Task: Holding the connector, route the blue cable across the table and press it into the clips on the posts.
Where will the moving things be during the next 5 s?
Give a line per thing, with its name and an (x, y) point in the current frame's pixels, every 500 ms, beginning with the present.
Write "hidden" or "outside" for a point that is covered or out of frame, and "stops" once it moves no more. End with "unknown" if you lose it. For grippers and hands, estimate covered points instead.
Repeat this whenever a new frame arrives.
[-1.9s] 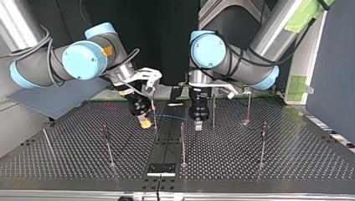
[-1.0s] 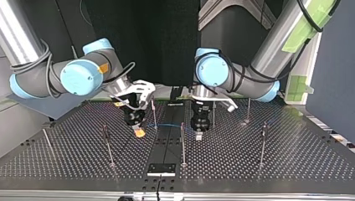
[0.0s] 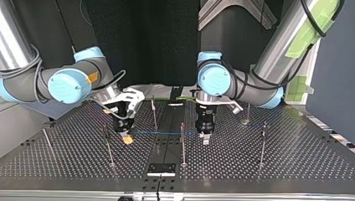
robot's left gripper: (204, 140) (202, 127) (196, 116) (179, 112) (163, 111) (162, 120) (157, 138) (160, 140) (164, 137) (161, 127) (164, 128)
robot's right gripper: (131, 135) (127, 136) (126, 136) (123, 137) stops

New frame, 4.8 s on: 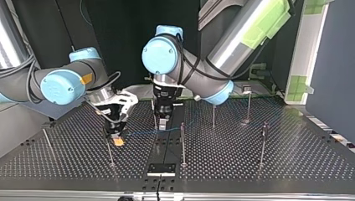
blue cable with connector: (206, 115) (206, 115) (206, 115) (206, 115) (206, 114) (207, 113) (207, 111) (207, 110) (207, 109) stops
robot's left gripper: (162, 124) (164, 130) (161, 138) (161, 140) (164, 135) (162, 121) (164, 110) (166, 103) (170, 92) (163, 94) (168, 93)
robot's right gripper: (122, 137) (123, 137) (123, 137) (123, 136) (125, 136) (128, 131) (129, 118) (131, 110) (131, 101) (137, 90) (135, 83)

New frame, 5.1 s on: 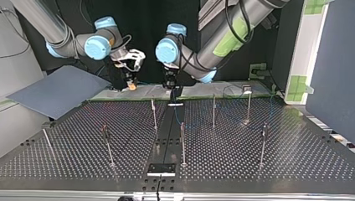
blue cable with connector: (207, 106) (206, 106) (205, 107) (204, 108) (202, 109) (200, 109) (198, 109) (197, 110) (195, 110) stops
robot's left gripper: (168, 93) (171, 95) (168, 99) (168, 100) (166, 105) (167, 110) (171, 115) (169, 108) (163, 95) (148, 83) (140, 87)
robot's right gripper: (134, 84) (129, 90) (123, 94) (120, 96) (118, 97) (115, 99) (113, 105) (112, 106) (107, 107) (106, 108) (104, 109)

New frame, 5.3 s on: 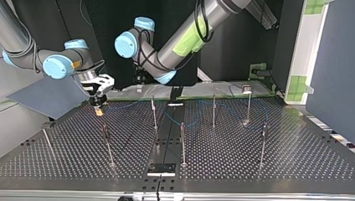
blue cable with connector: (192, 110) (192, 110) (192, 110) (192, 110) (192, 110) (192, 110) (191, 110) (187, 111) (183, 112) stops
robot's left gripper: (139, 88) (133, 98) (134, 100) (134, 101) (135, 101) (128, 105) (137, 103) (134, 107) (131, 109) (128, 115) (128, 124)
robot's right gripper: (103, 109) (103, 110) (103, 110) (103, 110) (103, 110) (102, 110) (101, 111) (91, 119) (82, 123) stops

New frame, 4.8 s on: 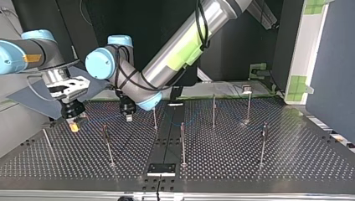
blue cable with connector: (180, 113) (180, 114) (179, 115) (179, 115) (178, 115) (175, 117) stops
robot's left gripper: (129, 120) (126, 127) (123, 131) (122, 132) (127, 138) (128, 142) (123, 135) (126, 126) (121, 116) (104, 102) (100, 97)
robot's right gripper: (81, 124) (82, 125) (78, 128) (80, 128) (79, 128) (70, 130) stops

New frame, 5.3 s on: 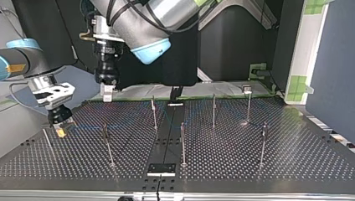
robot's left gripper: (105, 97) (108, 93) (120, 87) (133, 76) (143, 66) (148, 60) (154, 53) (165, 56) (192, 58) (202, 54) (202, 54)

